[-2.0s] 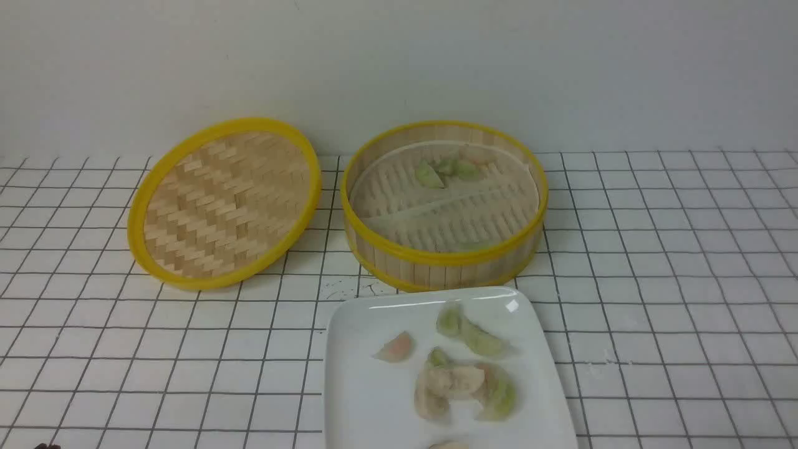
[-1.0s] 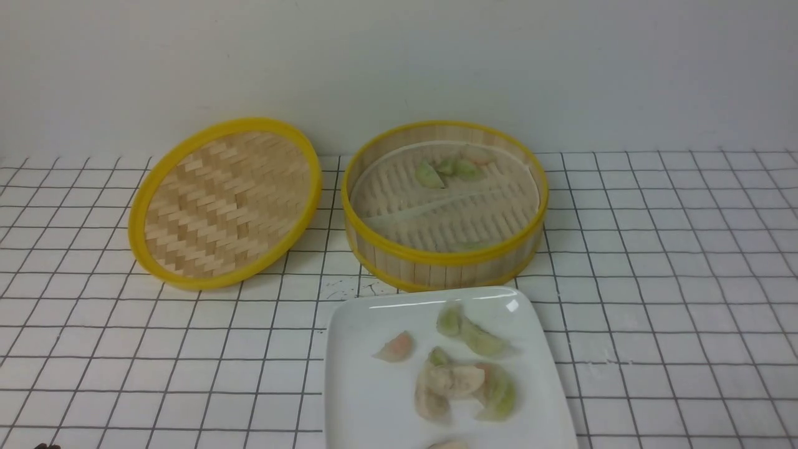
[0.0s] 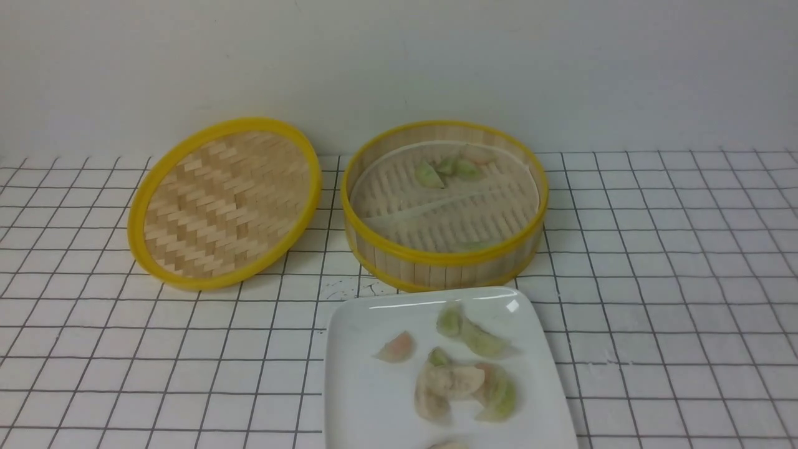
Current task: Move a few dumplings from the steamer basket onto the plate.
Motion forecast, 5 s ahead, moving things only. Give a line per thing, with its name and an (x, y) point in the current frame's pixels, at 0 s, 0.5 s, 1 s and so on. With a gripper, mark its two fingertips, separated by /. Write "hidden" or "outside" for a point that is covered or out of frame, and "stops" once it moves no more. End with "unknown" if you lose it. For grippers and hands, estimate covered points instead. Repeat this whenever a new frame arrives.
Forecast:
green dumpling: (466, 168) (466, 168) hidden hidden hidden hidden hidden (529, 331) hidden hidden hidden
robot's left gripper: outside (130, 292)/(130, 292) (170, 312)/(170, 312) (152, 328)/(152, 328) (139, 329)/(139, 329) (137, 330)/(137, 330) (180, 234)/(180, 234) (374, 148)/(374, 148) (404, 156)/(422, 161) (404, 141)/(429, 150) (408, 149)/(427, 166)
robot's right gripper: outside (787, 148)/(788, 148) (595, 88)/(595, 88) (477, 142)/(497, 134) (458, 177)/(484, 165) (473, 153)/(481, 149) (504, 139)/(515, 136) (522, 413)/(532, 406) (518, 436)/(528, 429) (521, 440)/(531, 434) outside

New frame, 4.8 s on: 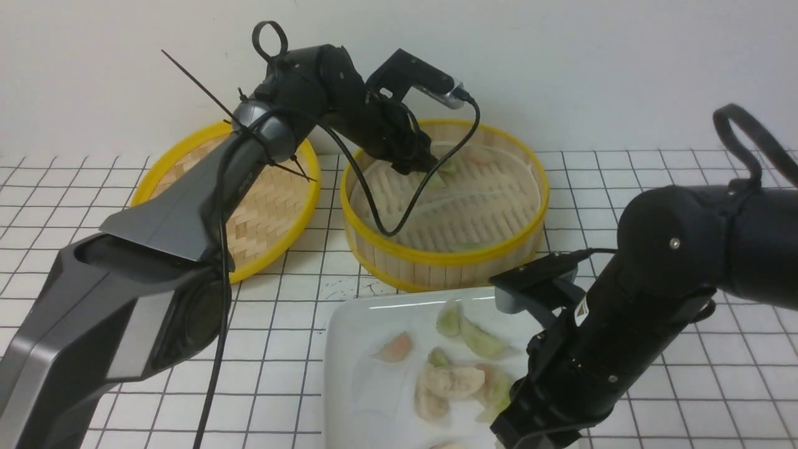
green dumpling: (429, 176) (429, 176) (429, 176) (433, 182) hidden hidden hidden hidden (430, 181) hidden (415, 133)
robot's left gripper: (408, 146)/(429, 160) (418, 156)/(429, 179) (430, 166)/(436, 191) (432, 174)/(432, 174) (434, 163)/(434, 164) (435, 155)/(436, 182) (435, 167)/(436, 188) (432, 171)/(432, 171) (443, 157)/(444, 177) (436, 178)/(437, 199) (419, 153)/(421, 168)
robot's right gripper: (516, 448)/(526, 442) outside outside outside outside stops

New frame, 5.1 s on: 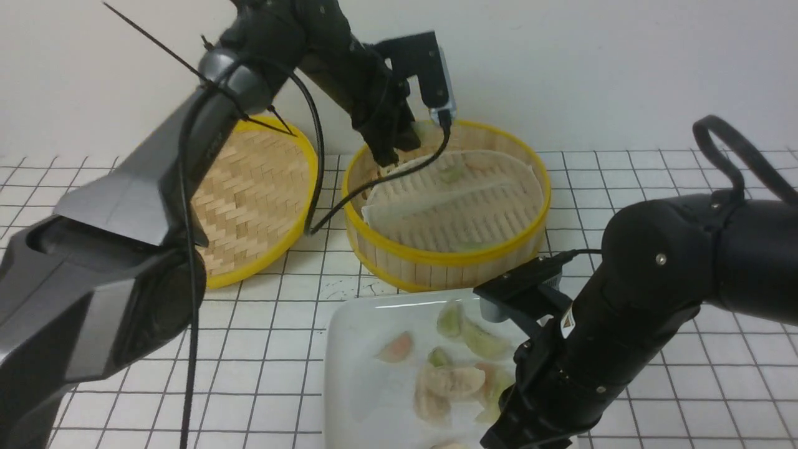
green dumpling: (415, 133) (360, 31) (364, 249) (384, 399) (411, 427) stops
robot's left gripper: (411, 128)/(414, 143) (370, 15)/(386, 27) (368, 323)/(384, 333) (386, 366)/(402, 378) (373, 352)/(404, 376) (258, 301)/(258, 301) outside outside outside (49, 435)/(49, 435) outside
robot's right gripper: outside/(515, 448) (499, 431)/(507, 425) (505, 395)/(514, 390) (496, 390)/(538, 361) (676, 234)/(705, 220) outside outside stops

